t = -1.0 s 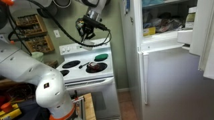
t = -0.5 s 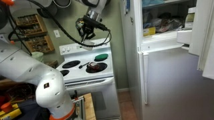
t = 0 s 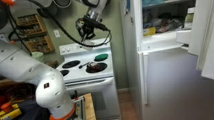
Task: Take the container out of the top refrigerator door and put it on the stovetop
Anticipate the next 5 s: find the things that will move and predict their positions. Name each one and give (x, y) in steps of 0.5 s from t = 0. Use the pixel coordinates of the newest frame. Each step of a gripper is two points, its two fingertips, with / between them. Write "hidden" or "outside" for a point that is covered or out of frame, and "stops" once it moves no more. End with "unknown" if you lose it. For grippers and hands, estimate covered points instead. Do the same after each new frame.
translucent plastic container: (88, 45) (88, 45) (88, 45) (88, 45) (88, 45) (90, 45) (93, 47) (96, 49) (99, 51) (100, 52) (104, 58)
gripper: (84, 43)/(82, 43) (84, 43)/(82, 43) (84, 43)/(82, 43) (84, 43)/(82, 43) (84, 44)/(82, 43) (86, 44)/(85, 43) (86, 44)/(85, 43) (91, 47)/(89, 46) (96, 50)/(95, 50) (97, 51)/(96, 51) (102, 58)/(101, 58)

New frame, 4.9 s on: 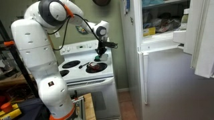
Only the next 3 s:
gripper: (100, 57)/(100, 57) (105, 59)/(105, 59) (104, 59)/(104, 59) (103, 60)/(102, 60) (104, 57)/(101, 58) (103, 49)/(96, 50) (99, 45)/(91, 44)

